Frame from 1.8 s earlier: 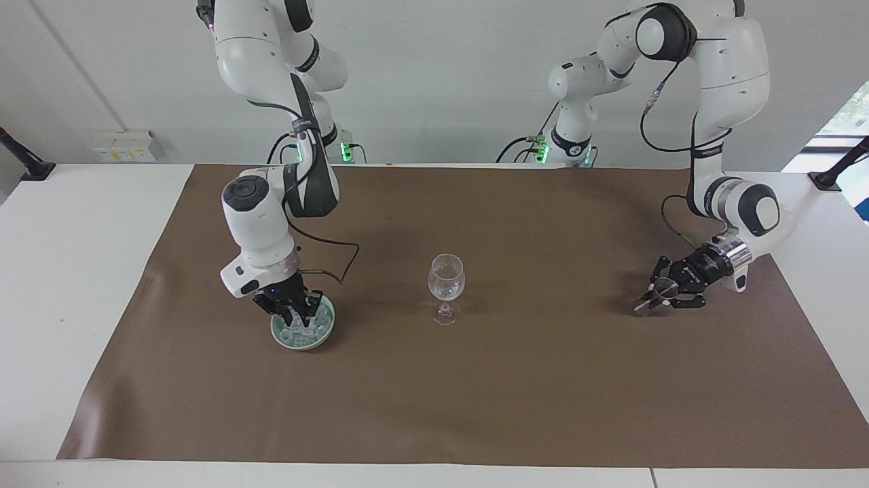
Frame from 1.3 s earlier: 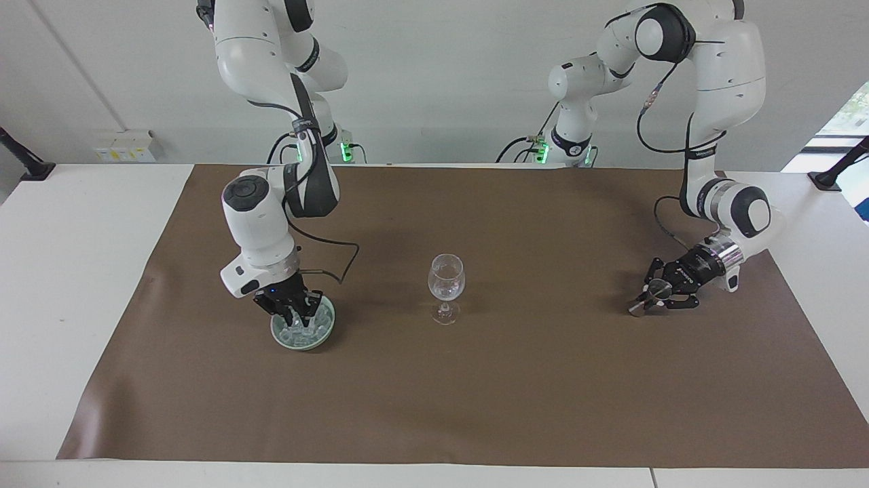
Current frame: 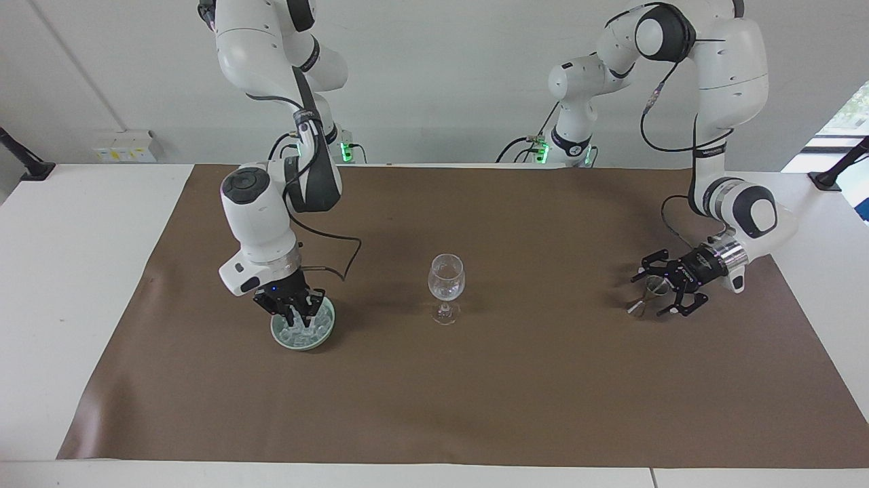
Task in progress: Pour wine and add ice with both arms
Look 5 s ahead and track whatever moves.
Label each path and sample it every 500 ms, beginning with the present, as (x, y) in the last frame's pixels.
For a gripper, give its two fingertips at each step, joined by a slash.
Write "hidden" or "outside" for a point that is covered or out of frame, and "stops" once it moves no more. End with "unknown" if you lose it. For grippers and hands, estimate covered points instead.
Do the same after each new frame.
clear ice cube: (299, 323) (287, 320) (305, 316) (347, 308) (384, 304) (420, 291) (443, 279) (443, 271) (441, 262) stops
robot's left gripper: (658, 314)/(633, 284) (676, 306)/(657, 275) (706, 291)/(694, 265) (724, 278)/(722, 258) (718, 270)/(731, 254) (703, 250)/(726, 238) (677, 210)/(717, 207) (654, 196)/(700, 196) (650, 198)/(696, 199) (656, 188)/(704, 189) (662, 185)/(710, 185)
robot's right gripper: (293, 324)/(306, 325) (281, 321)/(295, 322) (298, 317)/(312, 319) (343, 308)/(355, 312) (386, 304)/(397, 309) (416, 293)/(428, 296) (441, 279)/(454, 282) (437, 273)/(449, 276) (437, 264)/(449, 267) stops

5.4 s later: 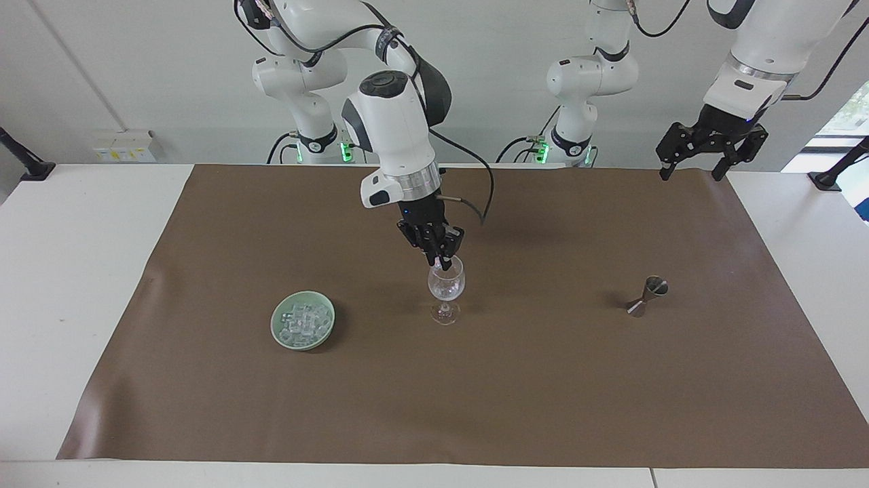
clear ice cube: (439, 263) (440, 264) (446, 263) (444, 265) (443, 266) (445, 287) stops
robot's right gripper: (434, 264)/(446, 268) (436, 266)/(448, 269) (445, 263)/(457, 267) (440, 267)/(452, 270) (438, 268)/(450, 271) (435, 266)/(453, 272) (427, 260)/(446, 267) (301, 221)/(330, 225) (217, 189)/(264, 191) (195, 190)/(242, 192) (199, 182)/(246, 183)

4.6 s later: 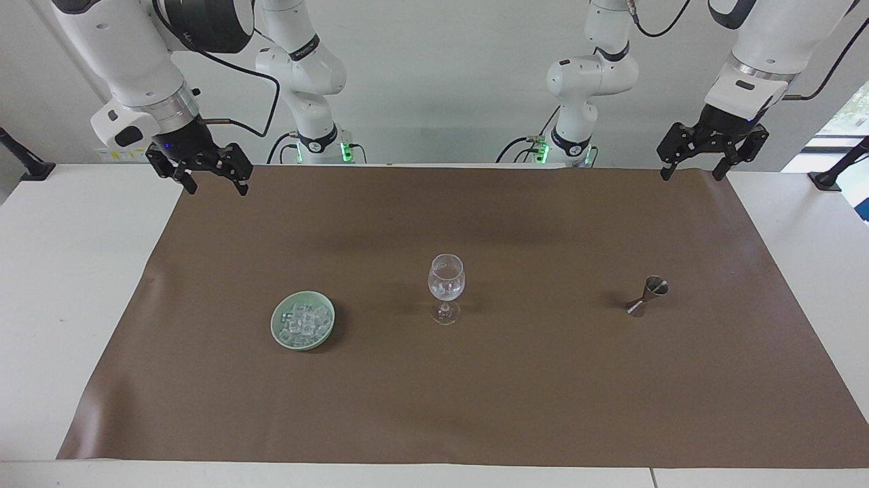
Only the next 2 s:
robot's right gripper: (195, 190)/(243, 192) (199, 176)/(246, 177) (196, 165)/(244, 166) (190, 167)/(238, 168) (187, 168)/(234, 170)

